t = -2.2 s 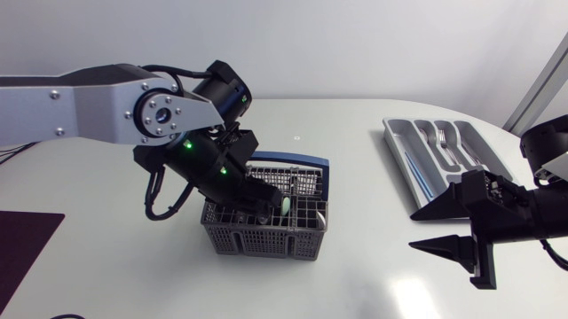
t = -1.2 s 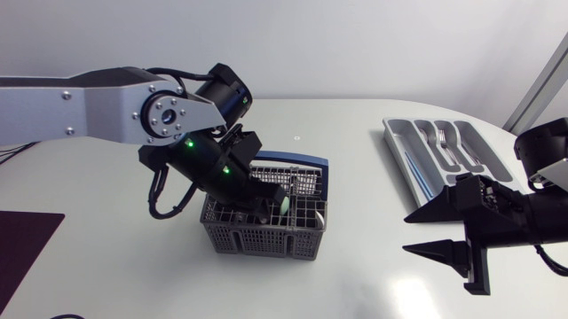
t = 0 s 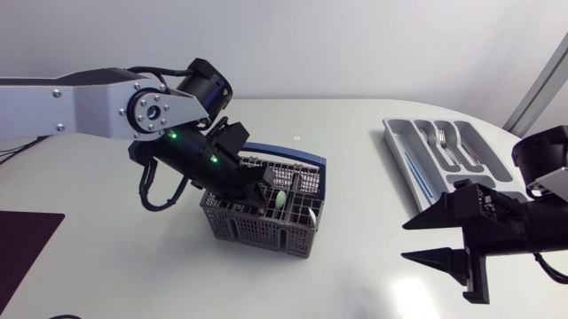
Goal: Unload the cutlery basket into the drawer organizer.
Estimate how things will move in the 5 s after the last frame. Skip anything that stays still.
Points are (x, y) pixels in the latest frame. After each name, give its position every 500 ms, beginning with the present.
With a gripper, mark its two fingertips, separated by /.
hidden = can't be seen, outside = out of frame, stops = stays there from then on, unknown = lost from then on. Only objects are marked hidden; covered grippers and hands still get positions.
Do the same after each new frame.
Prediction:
metal teaspoon: (258, 218) (252, 215) (251, 215) (253, 212) (252, 202) (250, 188) (255, 220) (263, 270) hidden hidden hidden
robot's left gripper: (263, 213)/(264, 213) (253, 210)/(254, 211) (258, 213)/(259, 213) (259, 211)/(260, 211) (257, 202)/(258, 202) (253, 194)/(254, 193) (251, 186)/(254, 185) (263, 190)/(267, 190) (238, 240)/(245, 243) (250, 309)/outside outside
robot's right gripper: (400, 259)/(402, 230) (397, 261)/(398, 231) (392, 265)/(393, 234) (377, 275)/(377, 243) (370, 278)/(371, 245) (369, 281)/(370, 246) (369, 282)/(370, 246) (360, 287)/(362, 249) (359, 295)/(360, 257) (368, 302)/(368, 265) (379, 294)/(378, 261)

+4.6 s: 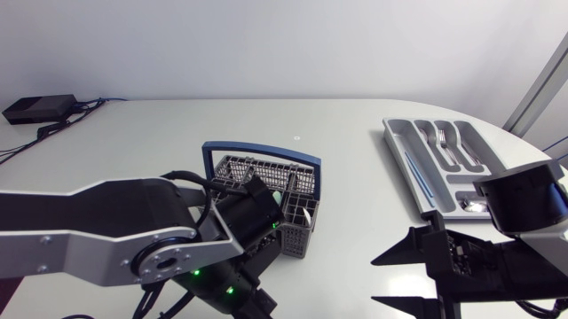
robot's left gripper: (252, 313)/outside outside outside outside outside (285, 317)/outside outside outside outside outside outside
robot's right gripper: (371, 302)/(371, 266) (379, 294)/(378, 260) (376, 298)/(374, 264) (376, 301)/(372, 267) (375, 301)/(371, 267) (375, 303)/(371, 269) stops

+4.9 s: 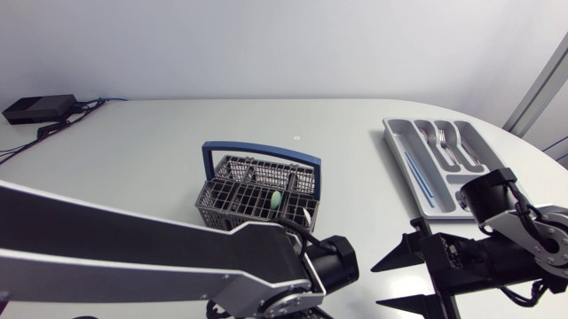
metal teaspoon: hidden hidden (301, 295) (317, 290) (339, 279) (362, 251) (376, 218) (384, 214) (387, 211) (389, 212) (407, 203)
robot's left gripper: outside outside (299, 296)/(299, 297) (307, 302)/(307, 304) (336, 290)/(337, 291) (353, 251)/(354, 251) (376, 220)/(377, 220) (384, 216)/(386, 216) (386, 214)/(387, 214) (369, 218)/(399, 221) (340, 214)/(388, 232)
robot's right gripper: (376, 307)/(370, 273) (376, 306)/(371, 273) (378, 303)/(373, 270) (380, 298)/(378, 266) (391, 267)/(394, 242) (400, 247)/(404, 232) (392, 248)/(392, 238) (384, 231)/(384, 227) (382, 225)/(382, 225) (384, 226)/(384, 226) (399, 221)/(399, 221)

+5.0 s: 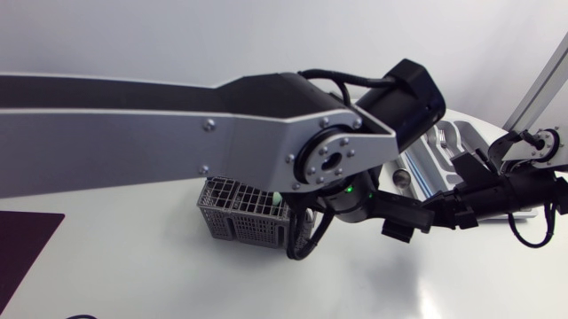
metal teaspoon: (407, 203) (440, 190) (476, 188) (489, 196) (493, 203) stops
robot's left gripper: (340, 214)/(388, 232) (304, 206)/(352, 232) (290, 198)/(336, 223) (273, 191)/(320, 212) (256, 193)/(305, 203) (246, 197)/(289, 210) (242, 198)/(279, 213) (247, 196)/(284, 211) (247, 196)/(282, 210) (251, 195)/(280, 210) (261, 190)/(286, 203)
robot's right gripper: (399, 221)/(399, 221) (438, 205)/(438, 205) (479, 196)/(479, 196) (496, 203)/(496, 203) (504, 209)/(503, 201) (508, 208)/(507, 191) (488, 209)/(490, 190) (455, 212)/(458, 194) (419, 223)/(423, 203) (394, 228)/(399, 208) (384, 227)/(389, 208)

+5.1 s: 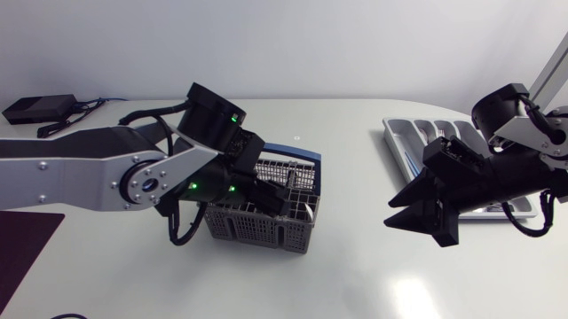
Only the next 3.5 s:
robot's left gripper: (263, 192)/(287, 204) (269, 193)/(288, 202) (275, 194)/(285, 199) (274, 199)/(282, 203) (275, 200)/(278, 201) (277, 194)/(277, 194) (279, 193)/(280, 193) (275, 190)/(276, 190)
robot's right gripper: (383, 227)/(389, 208) (381, 227)/(387, 208) (380, 229)/(386, 210) (380, 232)/(386, 213) (379, 234)/(385, 215) (380, 235)/(386, 216) stops

